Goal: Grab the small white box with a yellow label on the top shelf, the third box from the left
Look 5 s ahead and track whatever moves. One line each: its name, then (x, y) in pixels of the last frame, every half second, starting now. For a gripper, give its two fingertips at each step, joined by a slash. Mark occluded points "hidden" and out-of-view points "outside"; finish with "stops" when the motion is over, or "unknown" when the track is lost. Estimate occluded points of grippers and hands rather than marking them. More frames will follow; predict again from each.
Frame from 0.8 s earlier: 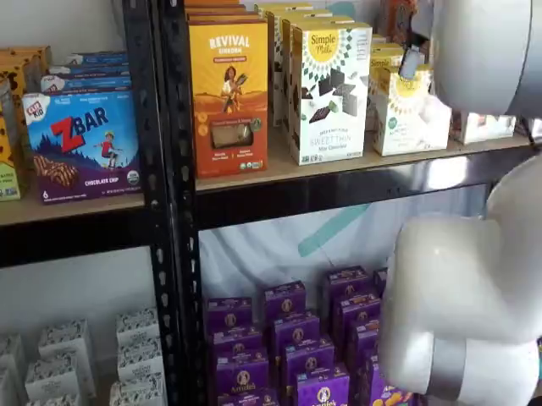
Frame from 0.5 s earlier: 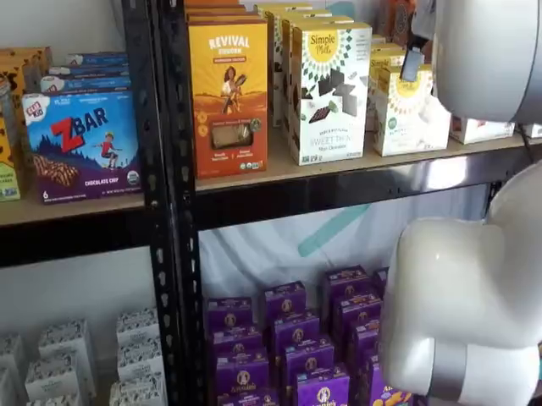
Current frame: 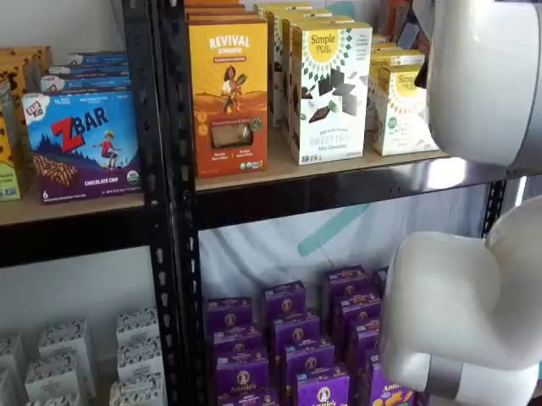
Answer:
small white box with yellow label: (412, 110) (412, 110) (412, 110) (412, 110) (412, 110) (413, 110) (414, 110) (415, 110) (421, 108) (428, 109) (434, 124)
robot gripper: (404, 47)/(420, 86) (402, 58)/(421, 92) (400, 68)/(423, 97) (402, 74)/(425, 106) (403, 77)/(423, 108) (406, 84)/(418, 107) (407, 88)/(416, 107) (408, 90)/(415, 107) (415, 86)/(423, 104) (422, 85)/(430, 103) (427, 98)/(436, 118)

